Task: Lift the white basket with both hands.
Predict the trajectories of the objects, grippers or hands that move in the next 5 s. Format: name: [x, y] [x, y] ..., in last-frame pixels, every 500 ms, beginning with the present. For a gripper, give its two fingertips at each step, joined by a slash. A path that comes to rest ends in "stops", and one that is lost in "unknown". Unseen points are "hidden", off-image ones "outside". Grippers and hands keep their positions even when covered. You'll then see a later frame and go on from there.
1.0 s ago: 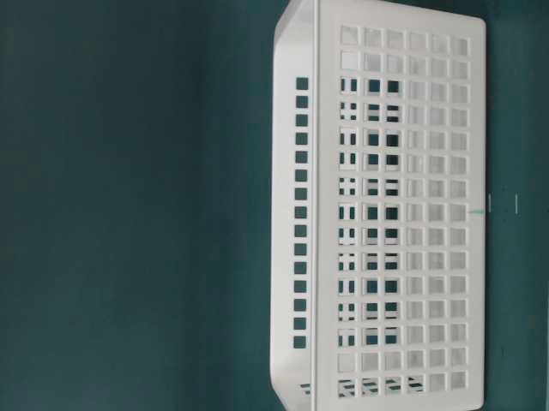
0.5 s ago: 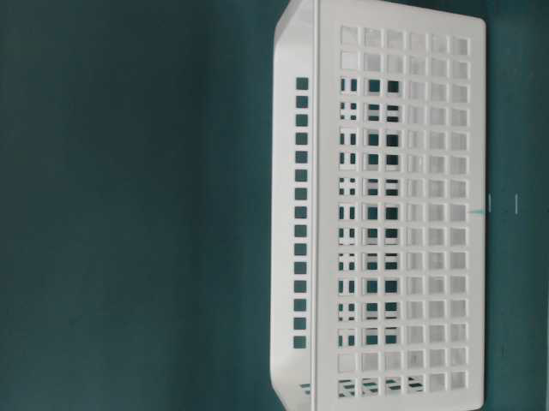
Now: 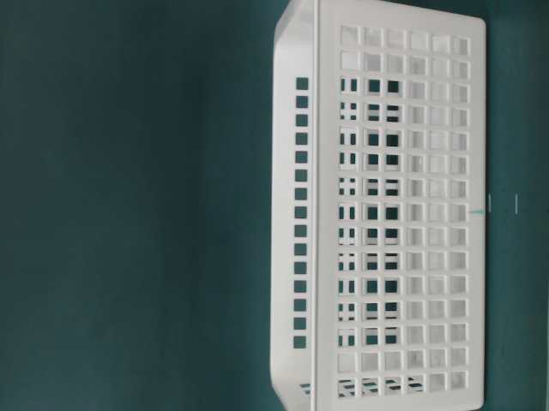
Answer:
white plastic basket: [379, 208] [379, 208] [379, 208] [379, 208] [379, 208] [379, 208] [379, 208] [379, 208] [370, 208] [357, 210] [372, 211]
left gripper: outside [229, 406]/[229, 409] [227, 409]/[227, 409] [219, 381]/[219, 385] [289, 362]/[290, 367] [352, 343]/[352, 346] [355, 357]/[352, 382] [374, 382]/[364, 409] [364, 383]/[354, 409] [349, 390]/[341, 409] [360, 407]/[352, 409]
right gripper: outside outside [236, 0]/[236, 0] [258, 21]/[258, 17] [294, 77]/[294, 74] [355, 84]/[355, 80] [372, 67]/[369, 46] [381, 42]/[373, 0] [373, 41]/[365, 0] [361, 37]/[354, 0] [375, 25]/[369, 0]

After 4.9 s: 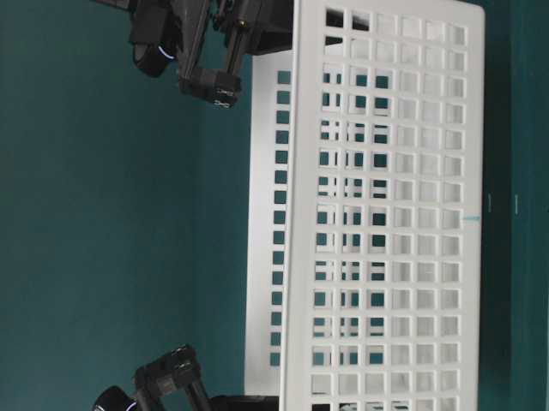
white plastic basket: [367, 211] [390, 212] [415, 212] [435, 211] [446, 213] [459, 214] [457, 213] [455, 213] [458, 212] [463, 212] [463, 212]
left gripper: [356, 407]/[347, 409] [375, 409]/[366, 409] [400, 409]/[391, 409] [424, 409]/[415, 409] [435, 409]/[427, 409] [448, 409]/[441, 409] [439, 403]/[435, 406] [430, 397]/[429, 402] [390, 391]/[390, 397] [314, 395]/[314, 400] outside
right gripper: [371, 27]/[365, 0] [389, 15]/[383, 0] [410, 5]/[403, 0] [429, 0]/[420, 0] [443, 0]/[434, 0] [463, 3]/[455, 2] [464, 15]/[459, 12] [465, 27]/[463, 23] [445, 29]/[444, 24] [397, 19]/[397, 14] outside

